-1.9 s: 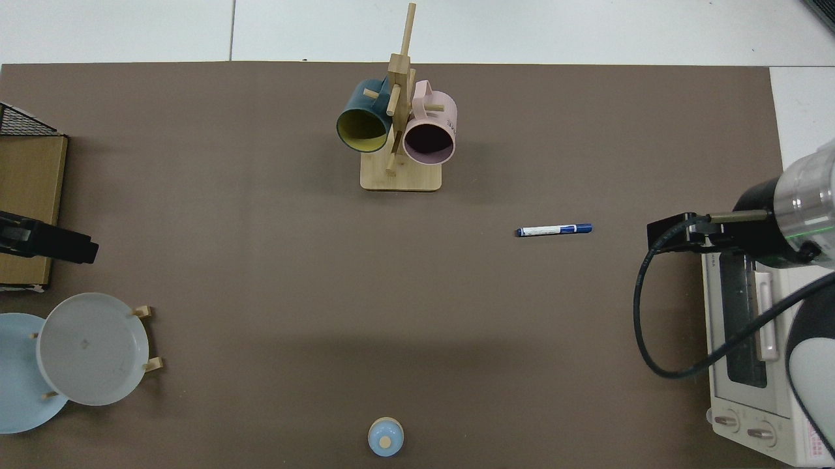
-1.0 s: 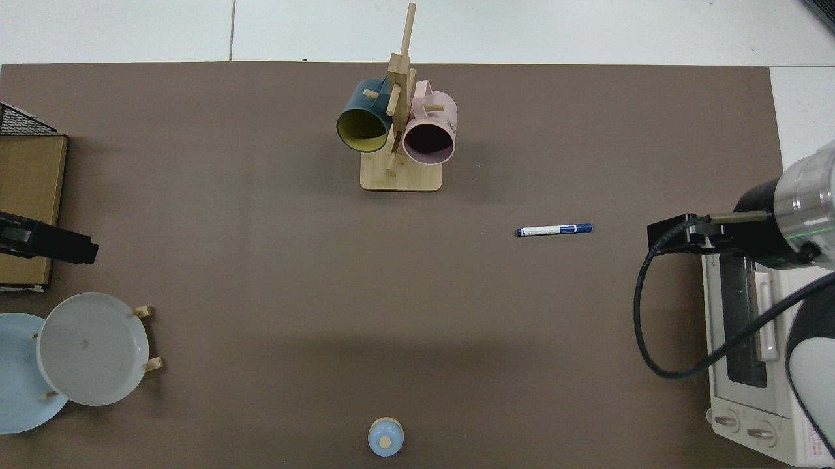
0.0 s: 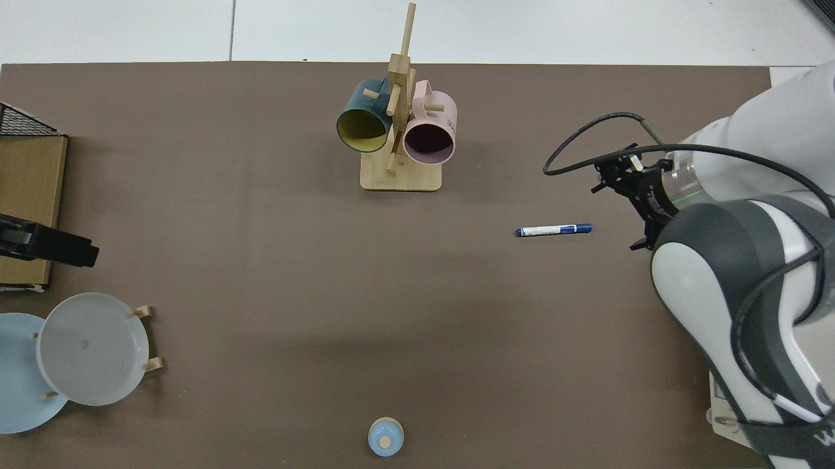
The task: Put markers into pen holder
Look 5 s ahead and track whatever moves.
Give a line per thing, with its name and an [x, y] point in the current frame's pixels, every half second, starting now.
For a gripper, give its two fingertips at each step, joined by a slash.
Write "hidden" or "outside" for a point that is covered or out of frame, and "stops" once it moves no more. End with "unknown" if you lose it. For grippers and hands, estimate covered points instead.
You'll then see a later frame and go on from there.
blue and white marker: [555, 231] [555, 231] [555, 231] [555, 231] [555, 231] [555, 231] [553, 229] [560, 231] [591, 241] [569, 280] [455, 310]
robot's left gripper: [89, 257]/[13, 242] [89, 259]/[14, 244] [89, 260]/[14, 245] [90, 260]/[14, 246] [90, 262]/[15, 247] [90, 265]/[15, 250] [90, 265]/[15, 250] [90, 265]/[15, 250] [92, 265]/[17, 250] [107, 270]/[35, 252] [132, 261]/[80, 216]
robot's right gripper: [633, 243]/[597, 191] [593, 238]/[578, 188] [568, 249]/[558, 204] [565, 246]/[556, 202] [570, 245]/[561, 203] [568, 240]/[561, 210] [563, 231]/[560, 220] [567, 232]/[566, 225] [610, 243]/[606, 234] [593, 279]/[589, 267] [483, 308]/[480, 296]

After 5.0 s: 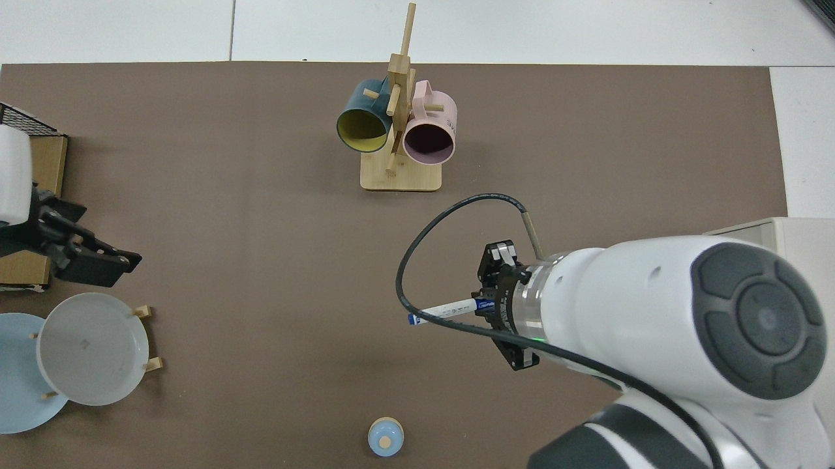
blue and white marker: [455, 310] [415, 302] [375, 293] [372, 276] [370, 267] [370, 267] [370, 267] [370, 267] [370, 266] [358, 250] [292, 226]
robot's left gripper: [131, 261]/[78, 217] [268, 285]/[233, 225] [350, 290]/[325, 235] [368, 307]/[351, 254] [373, 298]/[361, 260] [373, 292]/[363, 259] [374, 287]/[364, 254] [370, 286]/[361, 256] [366, 276]/[362, 263] [353, 263]/[349, 251] [275, 238]/[270, 226]
robot's right gripper: [484, 308]/[481, 296] [441, 303]/[439, 292] [402, 293]/[401, 281] [394, 272]/[392, 260] [393, 271]/[392, 259] [393, 271]/[392, 260] [393, 271]/[392, 260] [394, 270]/[392, 258] [394, 269]/[392, 258] [400, 283]/[390, 243] [499, 293]/[454, 241]

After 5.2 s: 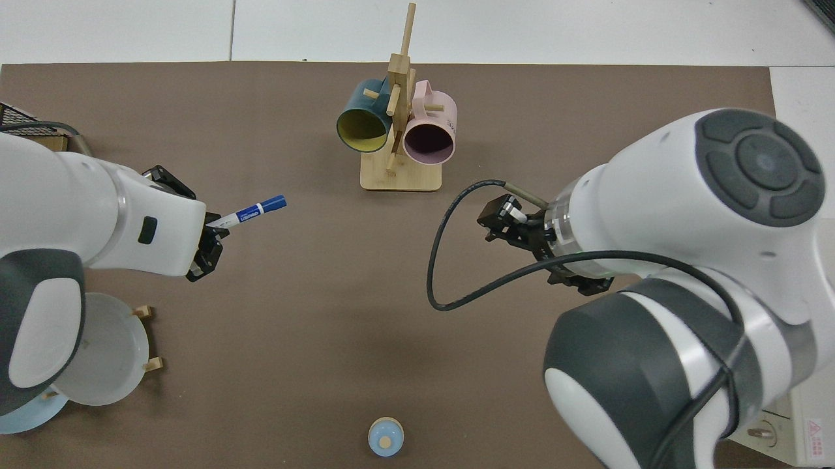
blue and white marker: [241, 216] [129, 205] [5, 194] hidden hidden hidden hidden hidden hidden hidden hidden
robot's left gripper: [221, 233]/[214, 222] [98, 226]/[90, 215] outside outside outside outside outside outside outside outside outside
robot's right gripper: [551, 274]/[495, 236] [673, 240]/[605, 226] [707, 232]/[634, 228] [723, 233]/[649, 237] [737, 240]/[663, 243] [742, 249]/[669, 245] stops

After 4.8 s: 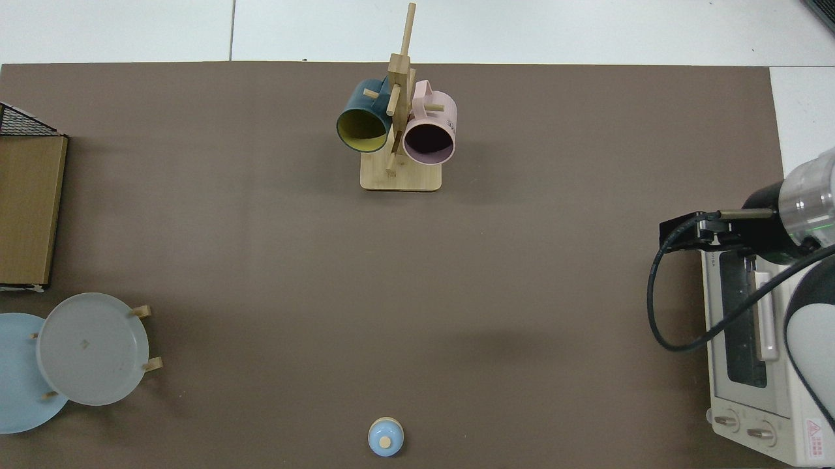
robot's left gripper: outside outside outside outside outside outside outside outside outside [26, 282]/outside [33, 263]/outside

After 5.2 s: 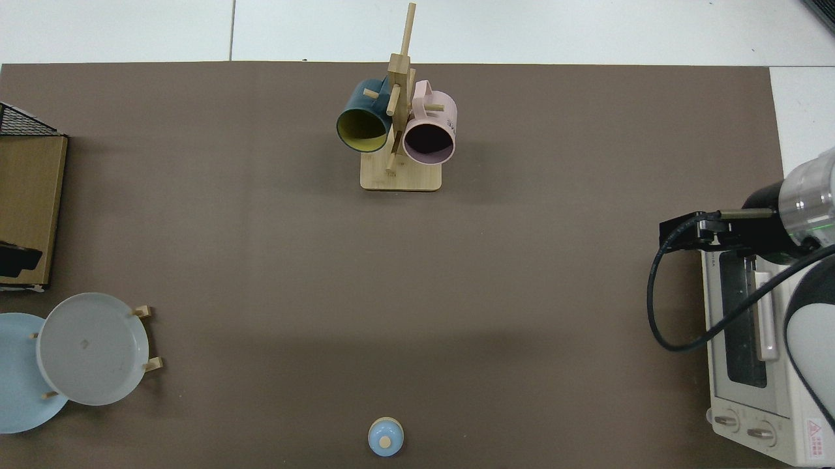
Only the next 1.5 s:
robot's left gripper: [31, 259]/outside [44, 257]/outside [65, 253]/outside [79, 249]/[4, 233]

